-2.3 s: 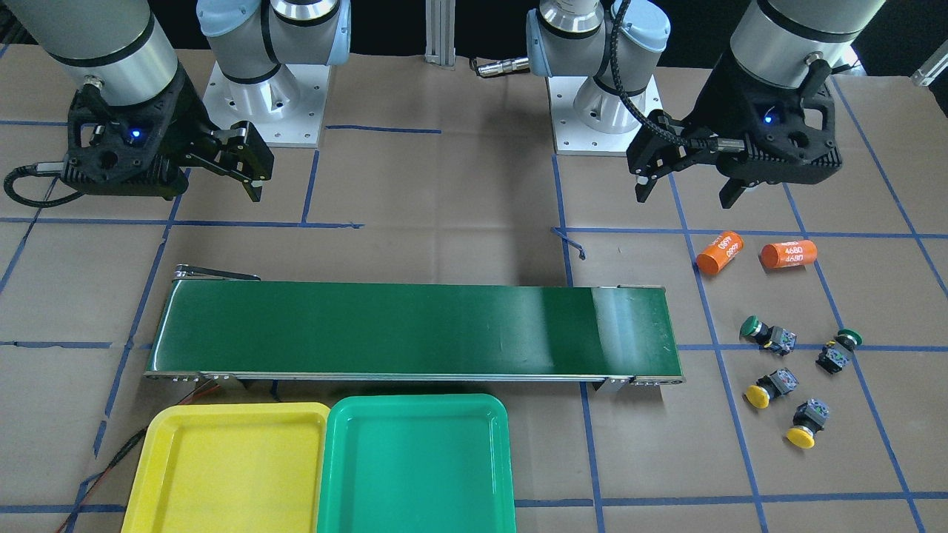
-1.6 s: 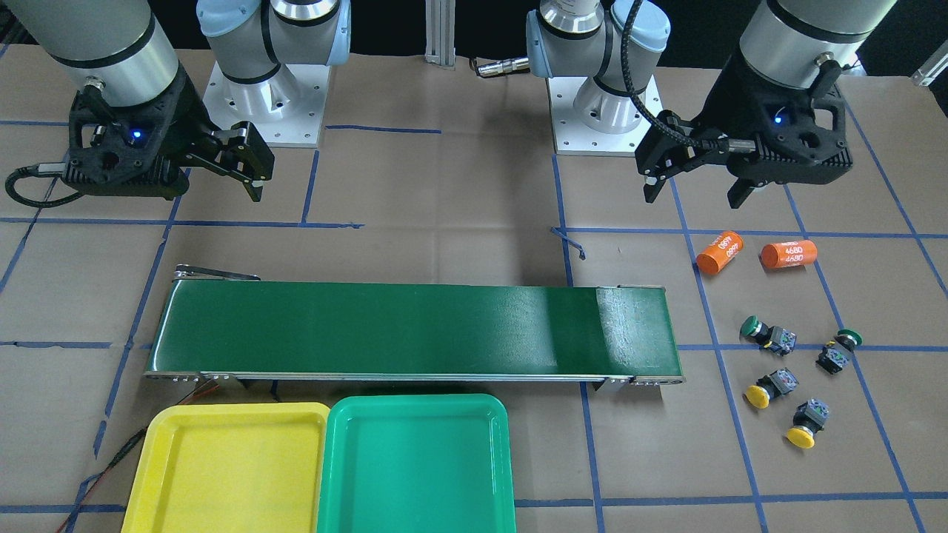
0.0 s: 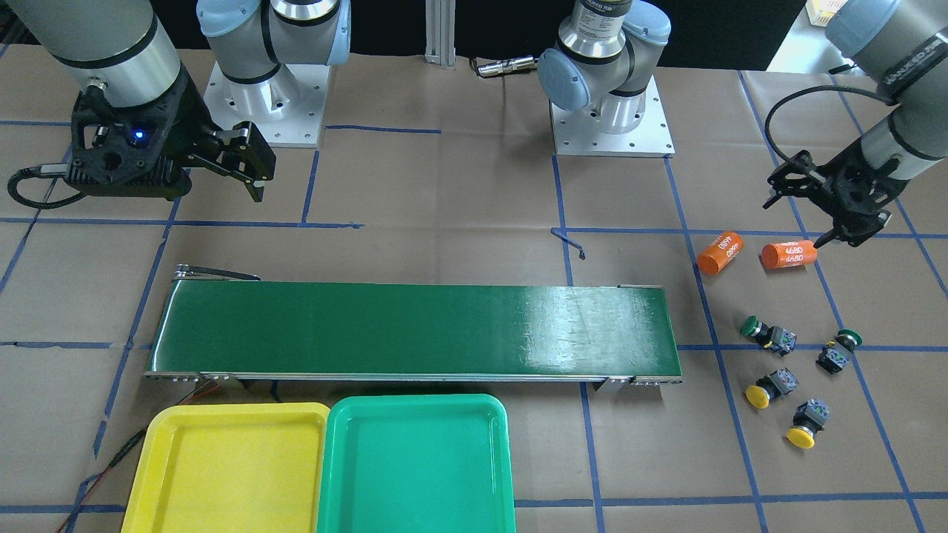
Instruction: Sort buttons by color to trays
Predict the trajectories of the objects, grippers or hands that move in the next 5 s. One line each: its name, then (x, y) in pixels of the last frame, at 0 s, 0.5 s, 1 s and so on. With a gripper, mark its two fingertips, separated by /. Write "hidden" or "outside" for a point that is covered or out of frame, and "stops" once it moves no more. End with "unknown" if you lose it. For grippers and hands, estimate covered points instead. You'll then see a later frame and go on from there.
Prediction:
orange cylinder marked 4680: (720, 252) (721, 254) (723, 256) (724, 259) (711, 272) (696, 287) (666, 300) (632, 311) (604, 316) (576, 320) (547, 320)
robot's left gripper: (811, 243)/(765, 207) (753, 263)/(715, 229) (729, 272)/(696, 242) (728, 270)/(709, 253) (757, 279)/(737, 260) (712, 297)/(700, 271) (643, 324)/(638, 297) (633, 325)/(628, 296) (708, 324)/(686, 272) (816, 287)/(780, 242) (835, 285)/(807, 242)
robot's right gripper: (258, 196)/(178, 195) (258, 196)/(178, 195) (258, 196)/(178, 195) (259, 196)/(181, 195) (269, 191)/(192, 207) (281, 194)/(217, 234) (297, 193)/(263, 249) (293, 216)/(275, 274) (284, 222)/(271, 280) (285, 220)/(274, 277) (290, 219)/(280, 276)

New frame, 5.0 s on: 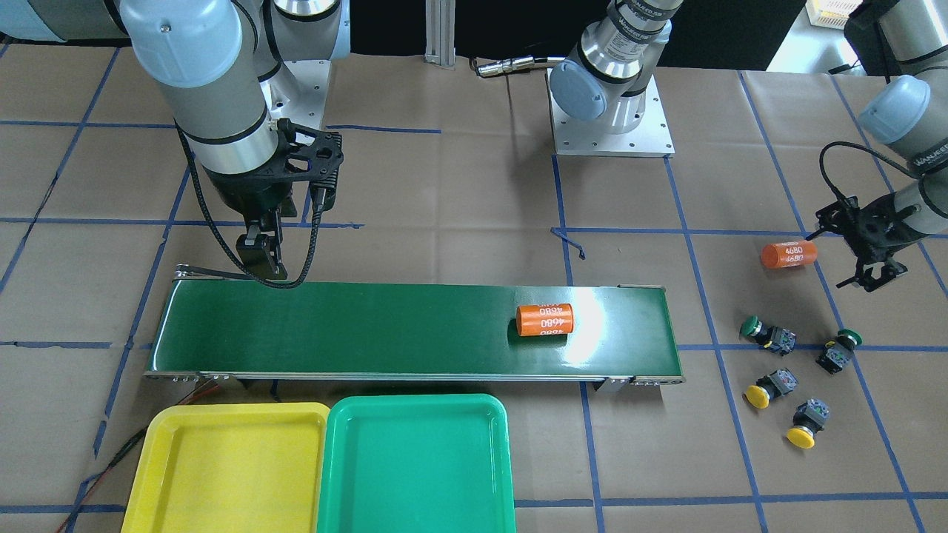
orange cylinder marked 4680: (545, 320) (514, 318) (484, 318) (454, 318) (423, 318) (392, 317) (361, 317) (329, 316) (297, 315) (266, 315) (235, 315)
orange cylinder marked 4680: (788, 255) (788, 255) (803, 259) (819, 263) (758, 283) (687, 306) (636, 319) (609, 321) (582, 323) (552, 323) (523, 322)
robot's left gripper: (834, 285)/(806, 242) (805, 279)/(784, 239) (790, 275)/(777, 247) (814, 278)/(803, 255) (798, 306)/(791, 278) (692, 326)/(687, 296) (637, 337)/(632, 310) (664, 348)/(650, 298) (787, 327)/(754, 277) (862, 347)/(817, 302) (869, 369)/(823, 329)

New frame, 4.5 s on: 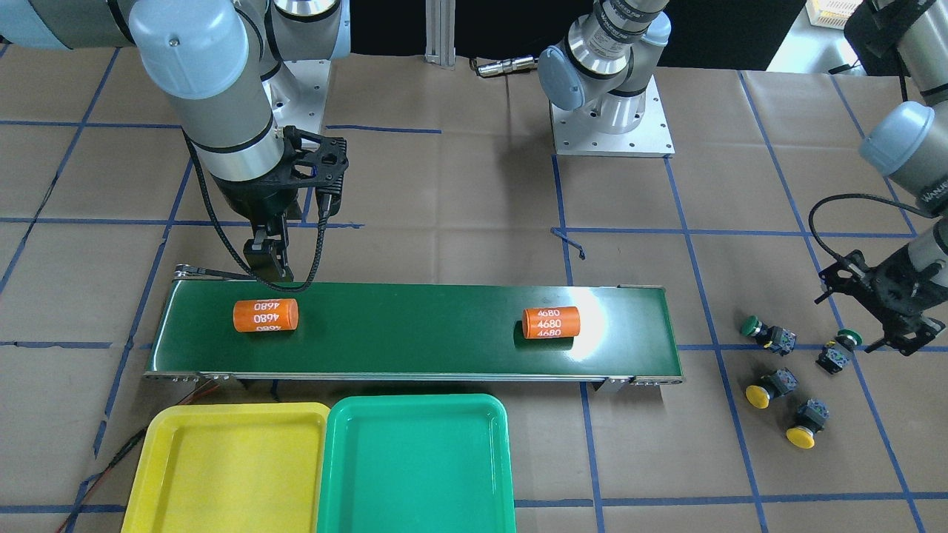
orange cylinder marked 4680: (265, 315) (234, 315) (202, 315) (163, 320) (125, 325) (92, 328) (92, 325) (96, 312) (99, 303) stops
orange cylinder marked 4680: (551, 323) (522, 322) (493, 321) (463, 321) (433, 320) (403, 320) (372, 320) (341, 319) (309, 318) (277, 318) (246, 317)
green push button: (838, 351) (838, 351) (828, 350) (789, 345) (750, 340) (705, 334) (627, 321) (598, 321) (569, 321) (540, 320) (510, 320)
robot's left gripper: (863, 348)/(818, 304) (869, 369)/(823, 330) (859, 366)/(819, 332) (847, 358)/(828, 341) (824, 341)/(806, 320) (700, 345)/(693, 321) (629, 332)/(626, 309) (655, 344)/(641, 295) (757, 349)/(726, 299) (790, 341)/(774, 293) (772, 353)/(771, 311)
robot's right gripper: (296, 221)/(287, 278) (296, 221)/(287, 278) (297, 220)/(287, 277) (298, 219)/(289, 276) (297, 219)/(288, 276) (298, 219)/(289, 276) (298, 219)/(289, 275) (298, 219)/(289, 276) (299, 220)/(290, 276) (317, 231)/(308, 287) (357, 261)/(351, 316)

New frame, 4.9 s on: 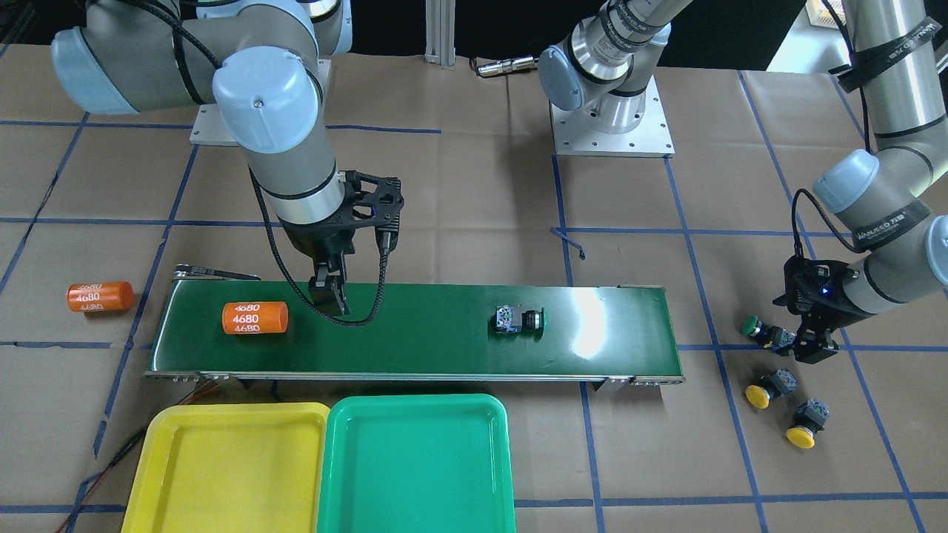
orange cylinder marked 4680: (255, 317) (222, 316) (189, 315) (154, 315) (121, 327) (92, 339) stops
green push button: (518, 320) (489, 319) (459, 318) (430, 318) (399, 323) (371, 330) (362, 354) (355, 378) (377, 408) (400, 438) (422, 468)
green push button: (769, 335) (770, 336) (762, 332) (733, 311) (676, 321) (620, 333) (591, 332) (563, 332) (532, 331) (502, 331) (472, 330)
robot's left gripper: (777, 351)/(774, 306) (764, 357)/(764, 322) (770, 349)/(768, 330) (746, 325)/(739, 304) (654, 336)/(647, 313) (631, 348)/(622, 319) (696, 373)/(667, 321) (788, 386)/(747, 338) (801, 397)/(760, 351) (783, 402)/(748, 361) (776, 396)/(755, 372)
robot's right gripper: (348, 254)/(342, 309) (371, 271)/(366, 326) (420, 288)/(415, 339) (429, 291)/(425, 342) (408, 300)/(401, 350) (373, 321)/(367, 347) (342, 331)/(336, 356) (363, 373)/(357, 401) (420, 430)/(418, 465) (418, 380)/(413, 445) (399, 305)/(391, 367)

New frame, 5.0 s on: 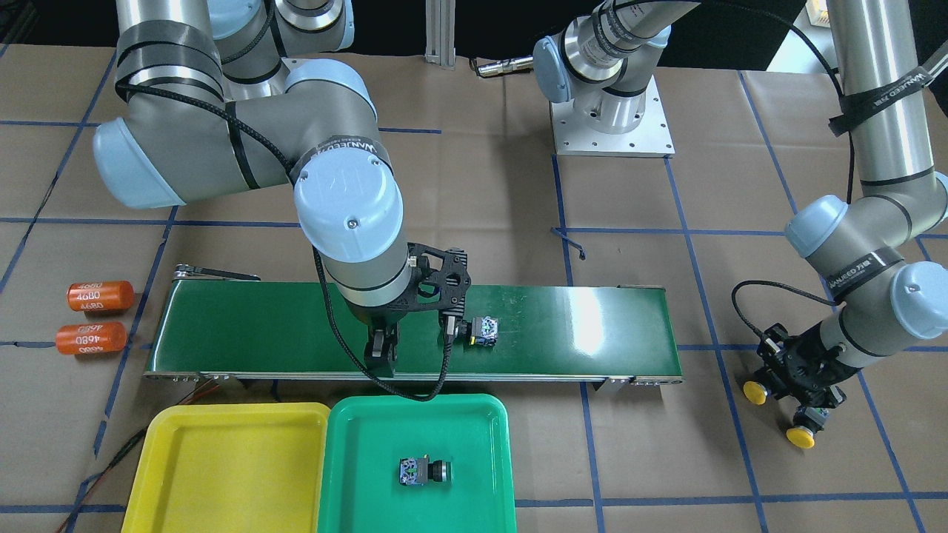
green push button: (470, 330) (440, 330) (411, 330) (380, 333) (375, 360) (374, 390) (374, 418) (387, 424) (400, 430) stops
yellow push button: (769, 385) (710, 355) (652, 325) (621, 318) (592, 317) (563, 317) (533, 317) (504, 317) (475, 317) (444, 316) (411, 315)
yellow push button: (807, 423) (807, 423) (807, 423) (807, 423) (807, 423) (807, 423) (807, 423) (807, 423) (806, 423) (776, 397) (732, 358)
robot's left gripper: (776, 395)/(756, 372) (761, 366)/(745, 344) (663, 337)/(654, 313) (626, 328)/(619, 302) (663, 342)/(644, 291) (782, 357)/(741, 310) (857, 413)/(806, 369) (854, 448)/(805, 406) (825, 440)/(789, 406) (819, 420)/(798, 400) (743, 368)/(727, 344)
robot's right gripper: (398, 301)/(391, 364) (416, 298)/(402, 355) (427, 301)/(416, 355) (388, 317)/(378, 366) (346, 330)/(339, 355) (327, 348)/(319, 374) (375, 408)/(369, 437) (399, 394)/(390, 452) (388, 336)/(376, 398) (378, 278)/(364, 336) (403, 280)/(388, 333)

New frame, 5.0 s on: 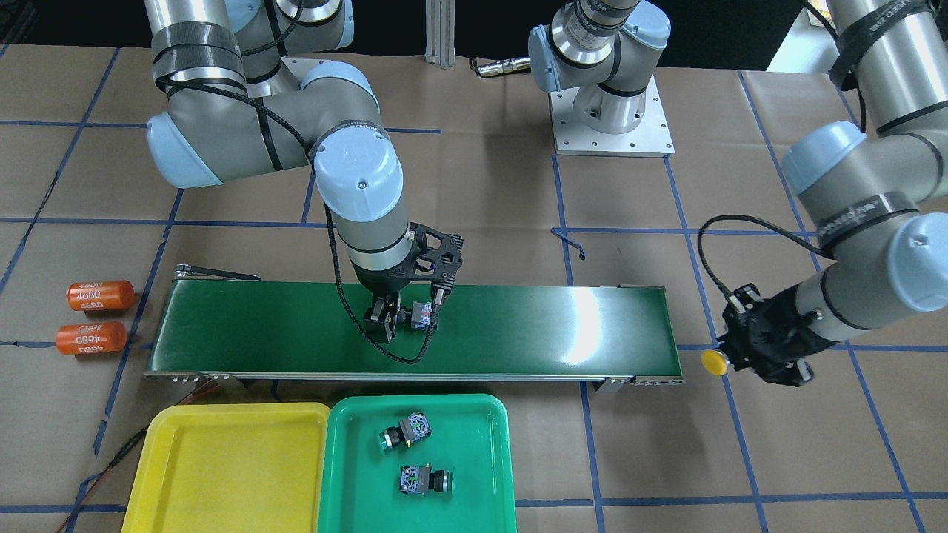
yellow push button: (409, 315) (375, 320) (342, 324) (304, 350) (264, 394) (254, 443) (267, 474) stops
yellow push button: (729, 355) (681, 346) (634, 337) (599, 332) (573, 331) (546, 329) (517, 329) (488, 329) (459, 329) (428, 328) (398, 327)
robot's left gripper: (733, 366)/(718, 341) (636, 344)/(630, 318) (612, 342)/(610, 318) (618, 348)/(614, 314) (639, 316)/(623, 261) (669, 251)/(627, 197) (680, 237)/(611, 211) (687, 224)/(614, 215) stops
robot's right gripper: (404, 281)/(389, 334) (386, 291)/(378, 342) (351, 301)/(341, 346) (308, 322)/(302, 345) (264, 355)/(256, 380) (251, 436)/(244, 465) (253, 407)/(237, 471) (307, 307)/(296, 370) (368, 278)/(355, 335) (426, 291)/(416, 344) (413, 293)/(407, 344)

